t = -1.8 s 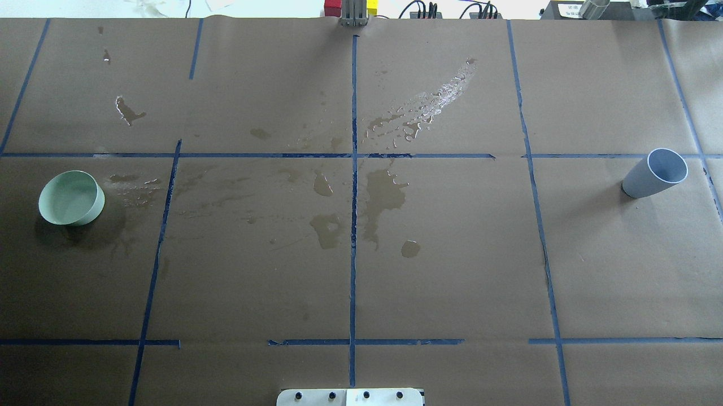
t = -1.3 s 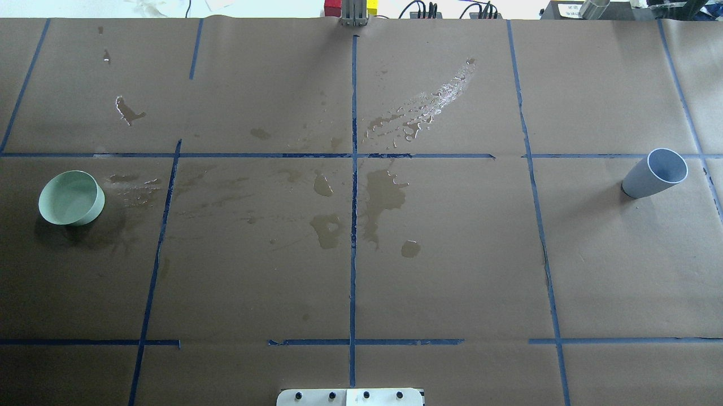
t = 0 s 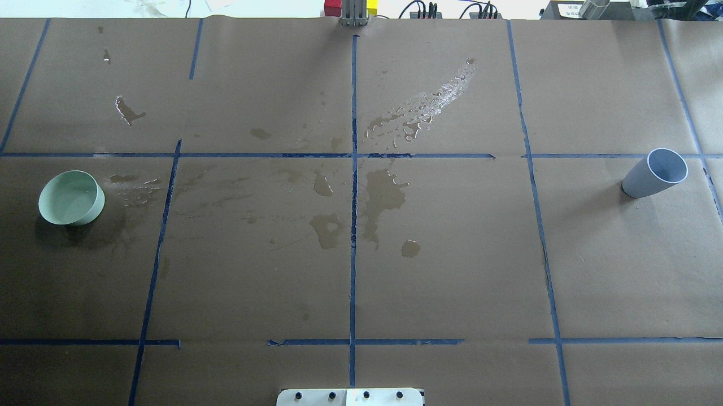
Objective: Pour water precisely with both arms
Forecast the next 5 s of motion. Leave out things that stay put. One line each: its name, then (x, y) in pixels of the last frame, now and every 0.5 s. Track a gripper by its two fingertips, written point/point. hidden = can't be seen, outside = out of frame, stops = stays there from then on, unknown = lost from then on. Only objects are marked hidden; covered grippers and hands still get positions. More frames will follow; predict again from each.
light green bowl: (71, 197) (71, 197) (71, 197) (74, 197) (82, 198) (117, 171) (182, 145) (272, 161) (347, 186) (349, 188) (351, 190)
robot's left gripper: outside outside/(15, 185) (20, 202)/(57, 197) (44, 209)/(67, 205) (63, 206)/(64, 205) (104, 176)/(105, 175) (189, 154)/(190, 153) (282, 180)/(284, 180) (326, 200)/(327, 199) (327, 205)/(330, 204) (314, 201)/(338, 193)

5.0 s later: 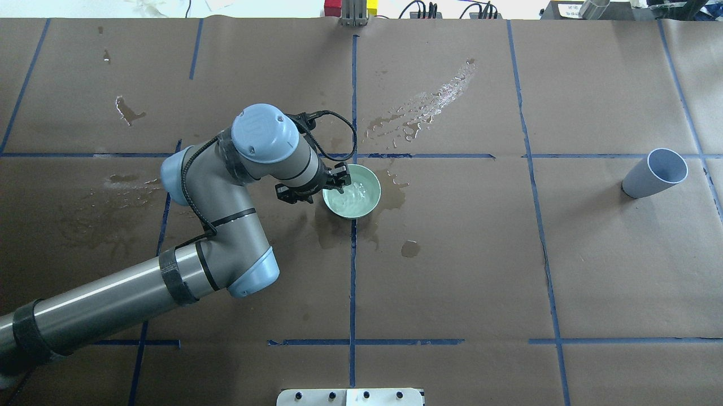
robot's left gripper: (312, 199)/(338, 191) (265, 183)/(307, 174) (234, 175)/(278, 171) stops
robot's right gripper: outside outside outside (699, 173)/outside (662, 193)/(704, 189) (648, 211)/(688, 206) (637, 212)/(677, 208) (634, 206)/(675, 202) (630, 201)/(671, 196) (629, 193)/(670, 188) (631, 180)/(672, 176)

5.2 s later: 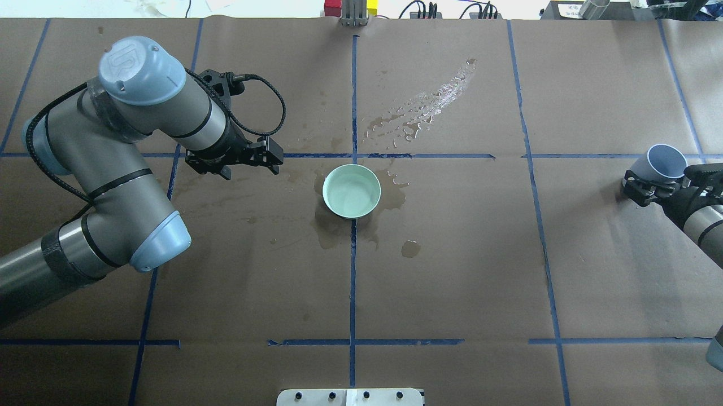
tall blue cup: (655, 169) (655, 166) (657, 158) (649, 145) (609, 125) (547, 106) (483, 106) (448, 123) (414, 140) (408, 144) (403, 143)
robot's right gripper: (628, 174)/(668, 172) (627, 170)/(667, 167) (628, 163)/(662, 161) (618, 153)/(652, 144) (581, 137)/(615, 123) (529, 117)/(563, 102) (466, 123)/(500, 106) (424, 148)/(454, 126) (416, 156)/(437, 128) (407, 157)/(421, 128) (402, 154)/(407, 124)

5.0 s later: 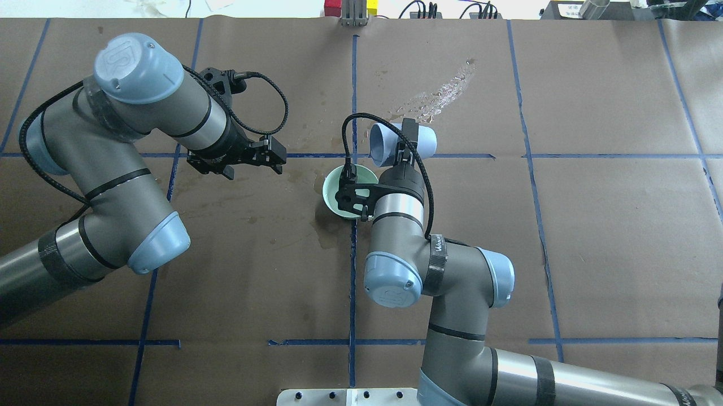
tall blue cup: (402, 143) (402, 145) (401, 148) (400, 148) (400, 149) (400, 149) (399, 148) (393, 147) (383, 141) (395, 129) (432, 118)
robot's right gripper: (402, 154)/(406, 124) (405, 156)/(403, 127) (406, 157)/(402, 129) (406, 158)/(401, 130) (405, 158)/(401, 131) (405, 158)/(400, 130) (401, 157)/(399, 129) (392, 157)/(402, 128) (381, 155)/(404, 128) (387, 145)/(418, 121) (419, 139)/(454, 118)

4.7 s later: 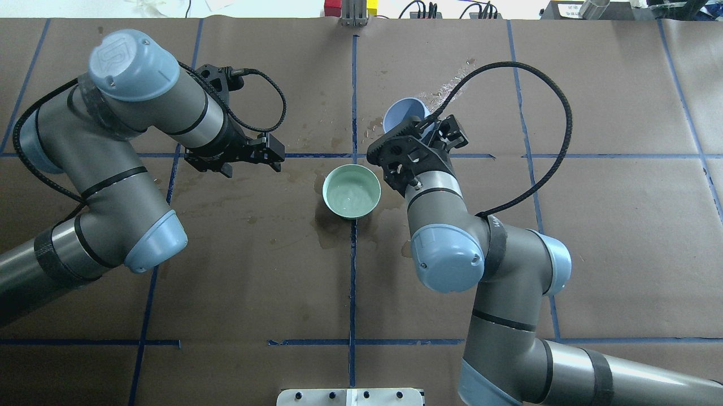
tall blue cup: (407, 123) (449, 115) (515, 109) (574, 115) (596, 128) (613, 138) (618, 144) (623, 150) (627, 154) stops
robot's right gripper: (400, 143)/(432, 120) (436, 135)/(472, 115) (497, 129)/(538, 112) (545, 132)/(588, 117) (571, 144)/(610, 133) (588, 149)/(624, 140) (590, 154)/(625, 146) (592, 158)/(627, 150) (601, 163)/(636, 155) stops

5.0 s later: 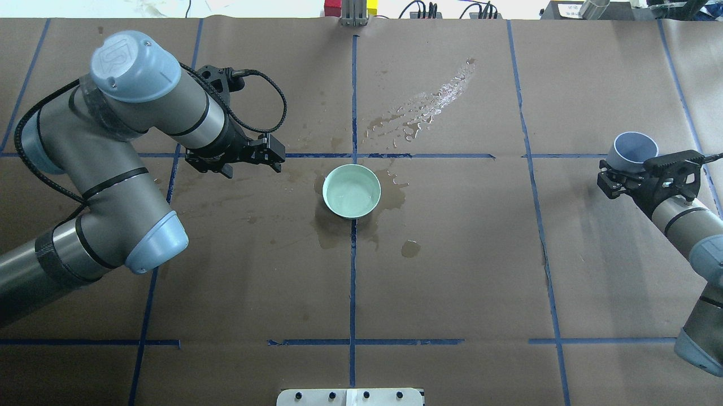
robot's left gripper: (233, 174)/(278, 169) (234, 174)/(278, 169) (234, 174)/(278, 169) (234, 173)/(278, 168) (234, 173)/(279, 167) (234, 172)/(279, 167) (234, 172)/(279, 167) (235, 174)/(280, 168) (237, 177)/(282, 170) (239, 177)/(284, 171) (249, 184)/(294, 176)
robot's right gripper: (600, 164)/(639, 155) (600, 164)/(641, 156) (616, 169)/(657, 162) (616, 174)/(656, 167) (616, 187)/(654, 180) (637, 211)/(673, 202) (668, 229)/(702, 219) (717, 217)/outside outside outside outside

